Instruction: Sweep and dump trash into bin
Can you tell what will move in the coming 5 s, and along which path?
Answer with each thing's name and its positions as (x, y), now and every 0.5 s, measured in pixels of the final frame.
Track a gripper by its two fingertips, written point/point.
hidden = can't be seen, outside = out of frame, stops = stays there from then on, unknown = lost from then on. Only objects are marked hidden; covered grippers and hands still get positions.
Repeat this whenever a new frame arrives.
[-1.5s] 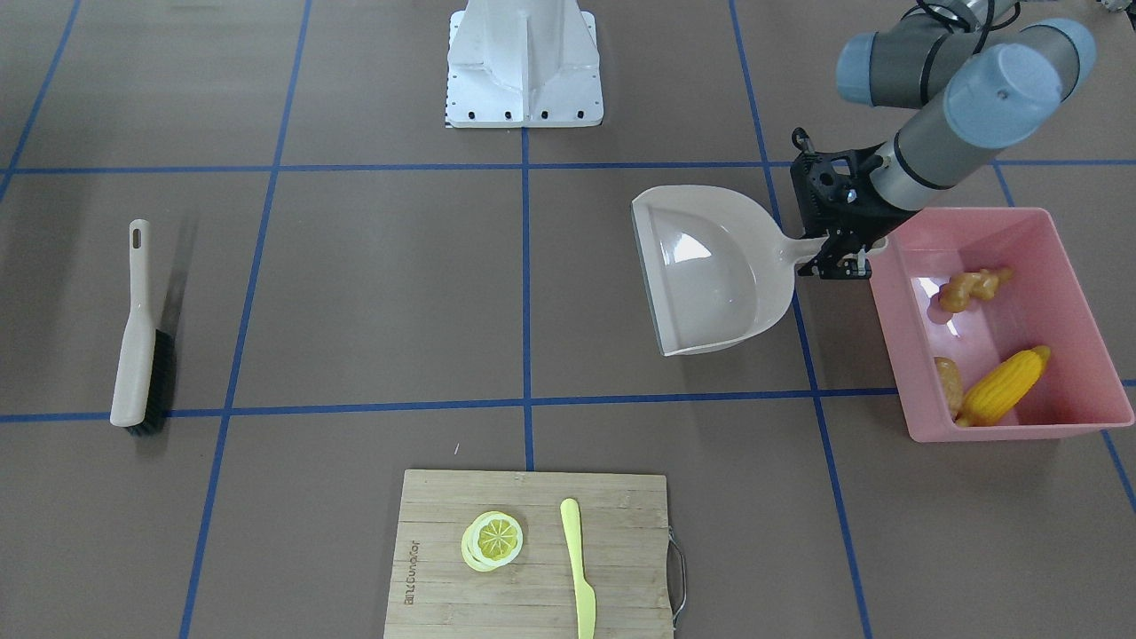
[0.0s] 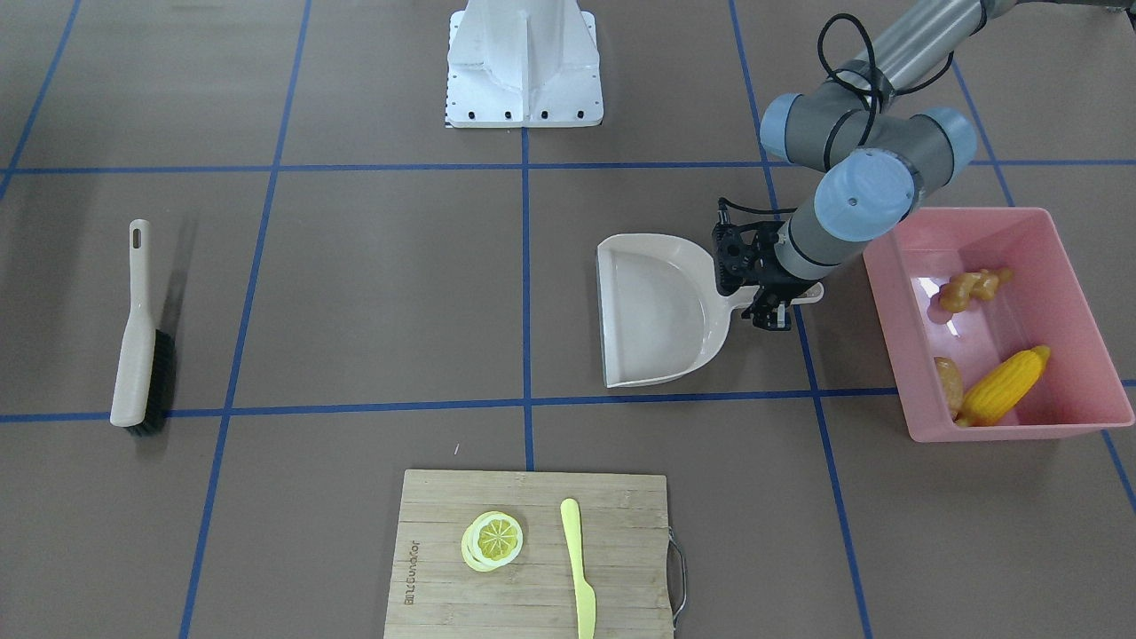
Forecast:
robot's left gripper: (746, 318)/(743, 294) (772, 339)/(762, 281) (839, 355)/(809, 293) (982, 355)/(911, 302) (1076, 287)/(992, 261) outside/(1125, 231) outside stops

